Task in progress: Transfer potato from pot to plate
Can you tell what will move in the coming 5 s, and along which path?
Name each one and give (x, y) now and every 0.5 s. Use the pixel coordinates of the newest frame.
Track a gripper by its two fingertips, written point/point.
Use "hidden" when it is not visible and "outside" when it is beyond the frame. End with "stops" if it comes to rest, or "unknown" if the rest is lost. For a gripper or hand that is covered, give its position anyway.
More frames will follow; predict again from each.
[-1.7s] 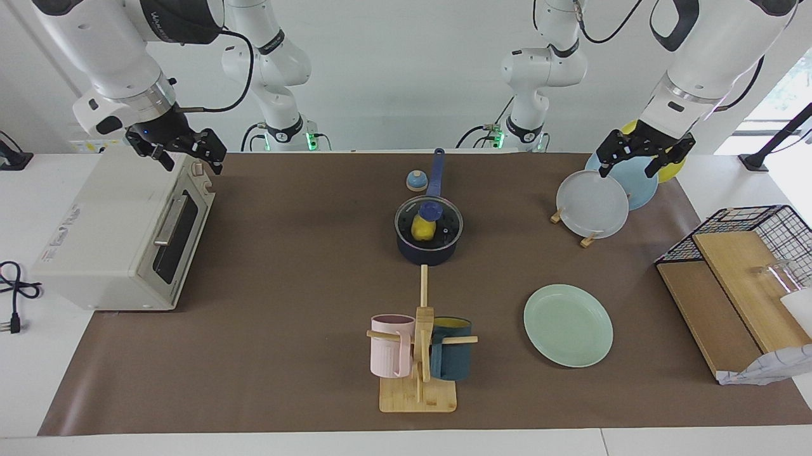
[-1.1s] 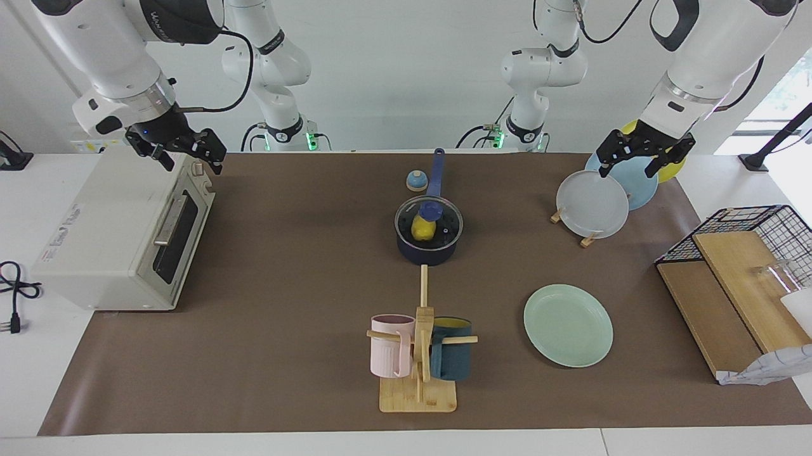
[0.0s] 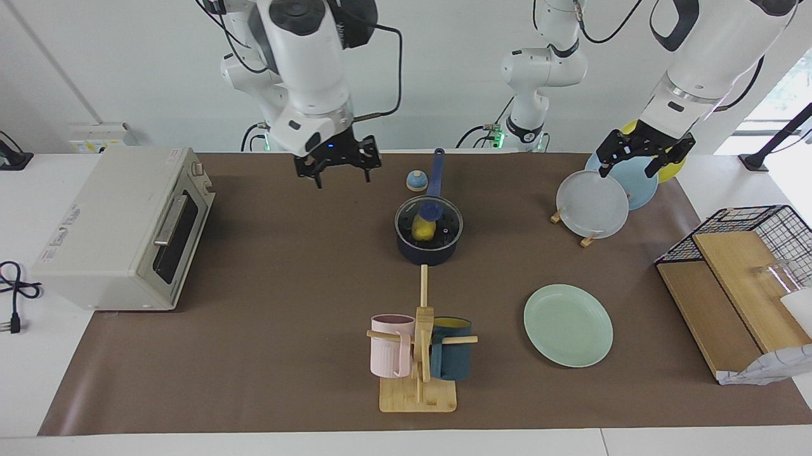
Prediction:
glass lid with blue knob: (429, 223) (429, 223) (429, 223) (429, 223) (429, 223) (430, 224) (430, 224) (430, 224) (425, 223) (402, 233) (287, 262)
robot's left gripper: (605, 174)/(649, 174) (605, 174)/(648, 174) (605, 174)/(648, 174) (605, 174)/(648, 174) (605, 174)/(648, 174) (605, 174)/(648, 174) (605, 174)/(648, 174) (605, 174)/(648, 173) (605, 174)/(648, 174) (581, 178)/(625, 179) (479, 181)/(520, 183)
robot's right gripper: (324, 185)/(368, 180) (413, 206)/(452, 201) (417, 220)/(453, 215) (419, 217)/(453, 211) (418, 216)/(447, 211) (419, 219)/(447, 213) (420, 221)/(442, 216) (420, 221)/(443, 216) (416, 217)/(440, 213) (354, 240)/(380, 234) (237, 261)/(265, 257)

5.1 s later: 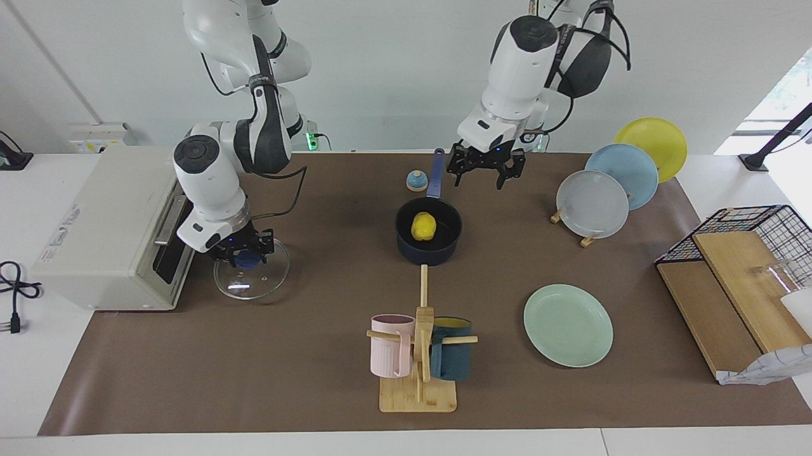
yellow potato: (424, 227) (424, 227) (424, 227) (424, 227) (424, 227) (425, 228) (447, 221) (479, 221) (567, 279) (573, 311) (565, 318)
robot's left gripper: (459, 185)/(498, 187) (419, 214)/(453, 215) (416, 222)/(449, 222) (408, 228)/(440, 227) (410, 229)/(436, 228) (413, 230)/(434, 229) (426, 224)/(449, 221) (488, 229)/(514, 225) (565, 279)/(591, 277) (561, 314)/(585, 312) (557, 313)/(582, 312)
robot's right gripper: (235, 264)/(262, 261) (246, 255)/(271, 252) (243, 253)/(267, 250) (220, 234)/(260, 229) (201, 187)/(245, 186) (176, 182)/(219, 184) (177, 181)/(223, 184) (174, 182)/(219, 184) stops

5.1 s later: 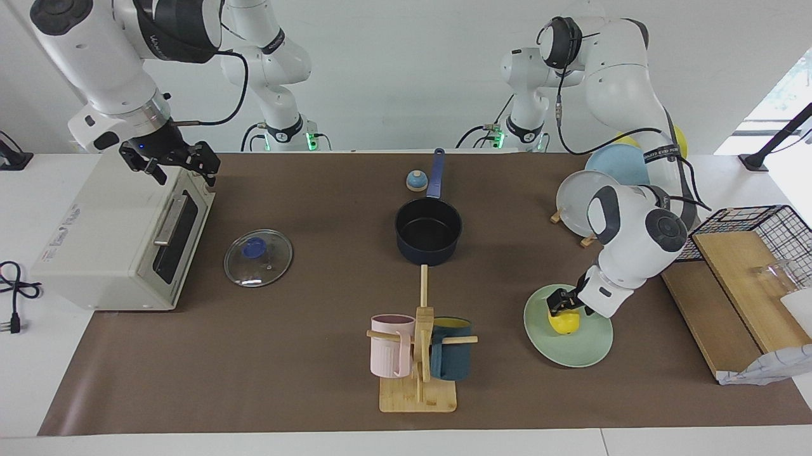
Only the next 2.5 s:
robot's left gripper: (555, 313)/(586, 311) (571, 304)/(607, 302) (615, 229)/(656, 227) (607, 188)/(648, 185) (608, 176)/(652, 173) (607, 168)/(650, 165)

